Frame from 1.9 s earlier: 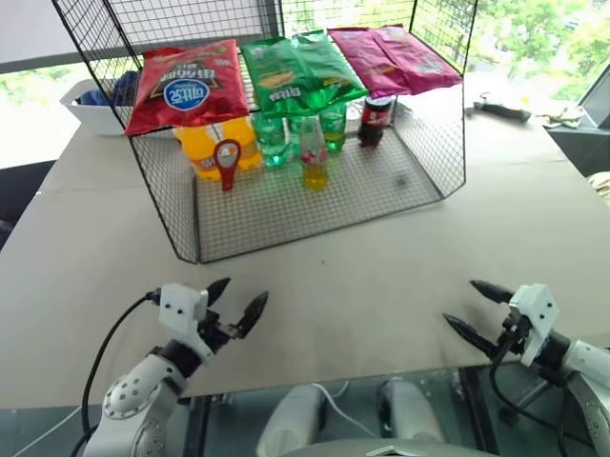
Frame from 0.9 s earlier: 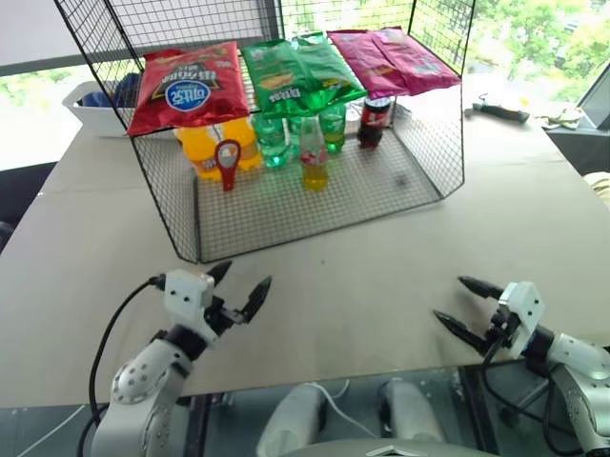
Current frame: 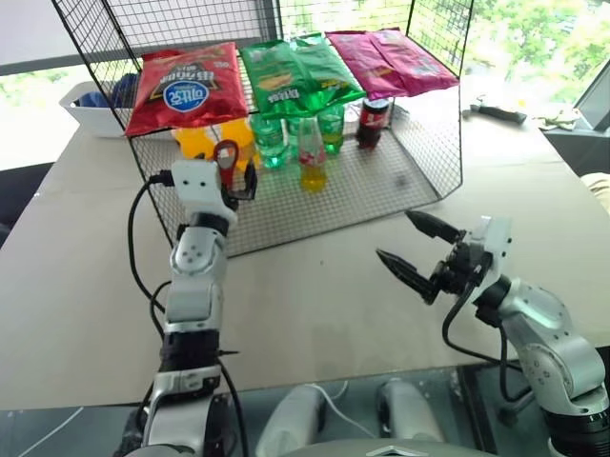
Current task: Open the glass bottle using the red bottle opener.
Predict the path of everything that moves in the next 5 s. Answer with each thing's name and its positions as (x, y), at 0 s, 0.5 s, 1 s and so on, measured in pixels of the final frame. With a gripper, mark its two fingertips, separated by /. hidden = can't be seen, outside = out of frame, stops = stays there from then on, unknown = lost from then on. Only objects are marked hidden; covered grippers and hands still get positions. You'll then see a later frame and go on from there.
red bottle opener: (227, 163) (227, 162) (228, 155) (253, 168) (298, 188) (341, 205) (356, 212) (371, 219) (413, 210) (425, 165) (390, 173)
left gripper: (203, 153)/(251, 158) (223, 156)/(234, 156) (223, 150)/(234, 149) (255, 164)/(264, 162) (308, 185)/(314, 184) (355, 200)/(360, 199) (356, 204)/(362, 203) (357, 207)/(364, 207) (341, 201)/(358, 205) (292, 175)/(327, 180) (292, 162)/(330, 167)
right gripper: (376, 249)/(404, 211) (371, 244)/(400, 206) (362, 243)/(393, 201) (361, 242)/(392, 206) (358, 248)/(388, 222) (339, 263)/(358, 241) (353, 260)/(367, 245) (366, 257)/(375, 248) (403, 238)/(408, 235) (422, 189)/(430, 185) (394, 194)/(402, 188)

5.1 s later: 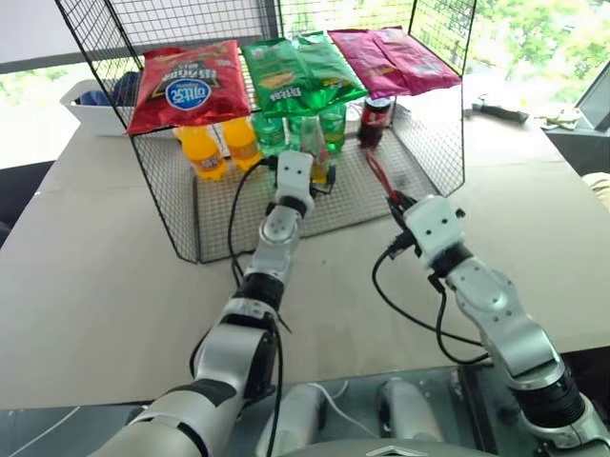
red bottle opener: (382, 177) (399, 175) (416, 168) (457, 152) (480, 133) (469, 133) (443, 142) (418, 152) (380, 171) (355, 196) (347, 202)
glass bottle with yellow drink: (314, 154) (314, 154) (315, 156) (323, 174) (330, 225) (334, 235) stops
metal bottle cap: hidden hidden hidden (316, 131) (325, 181) (335, 195) (335, 197) (335, 199) (335, 201) stops
left gripper: (294, 160)/(333, 165) (297, 151)/(336, 155) (301, 151)/(339, 155) (308, 173)/(343, 181) (317, 214)/(353, 237) (324, 207)/(360, 237) (327, 202)/(361, 226) (329, 198)/(361, 216) (329, 196)/(360, 212) (328, 196)/(358, 213) (325, 197)/(354, 213)
right gripper: (388, 197)/(396, 191) (403, 196)/(411, 191) (417, 188)/(426, 184) (457, 175)/(466, 171) (475, 158)/(486, 156) (465, 158)/(476, 155) (444, 165)/(453, 161) (422, 172)/(430, 167) (390, 186)/(397, 180) (372, 201)/(377, 193) (363, 206)/(367, 198)

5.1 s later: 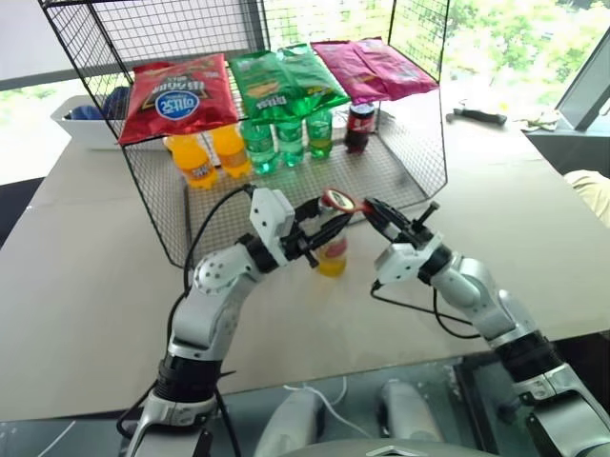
red bottle opener: (346, 203) (346, 196) (352, 189) (353, 187) (357, 185) (344, 197) (346, 208) (341, 206) (340, 202) (338, 194) (366, 164)
metal bottle cap: (330, 201) (331, 201) (331, 201) (330, 201) (330, 201) (330, 201) (329, 202) (327, 202) (327, 202) (329, 200) (304, 245)
left gripper: (324, 197)/(353, 213) (326, 198)/(356, 211) (325, 202)/(358, 223) (324, 204)/(360, 232) (332, 191)/(362, 223) (326, 199)/(357, 217) (323, 199)/(352, 219) (321, 200)/(351, 217) (321, 199)/(352, 215) (324, 200)/(357, 215) (327, 200)/(359, 215)
right gripper: (362, 207)/(365, 198) (364, 196)/(368, 189) (369, 190)/(373, 182) (371, 189)/(375, 182) (375, 188)/(379, 180) (361, 199)/(365, 190) (363, 209)/(367, 200) (358, 208)/(361, 199) (359, 203)/(360, 193) (362, 187)/(361, 178) (385, 166)/(388, 157)

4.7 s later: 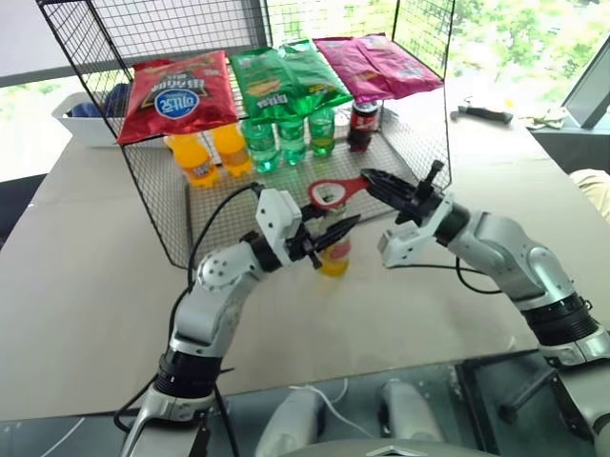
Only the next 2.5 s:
red bottle opener: (336, 190) (385, 147) (391, 174) (377, 224) (367, 250) (367, 250)
metal bottle cap: (330, 198) (287, 276) hidden (287, 276) stops
left gripper: (326, 202)/(361, 215) (327, 198)/(357, 215) (323, 211)/(356, 239) (305, 233)/(334, 266) (273, 272)/(303, 304) (255, 290)/(287, 322)
right gripper: (363, 180)/(361, 170) (400, 157)/(406, 149) (399, 192)/(407, 185) (390, 253)/(411, 238) (403, 296)/(433, 269) (418, 303)/(449, 271)

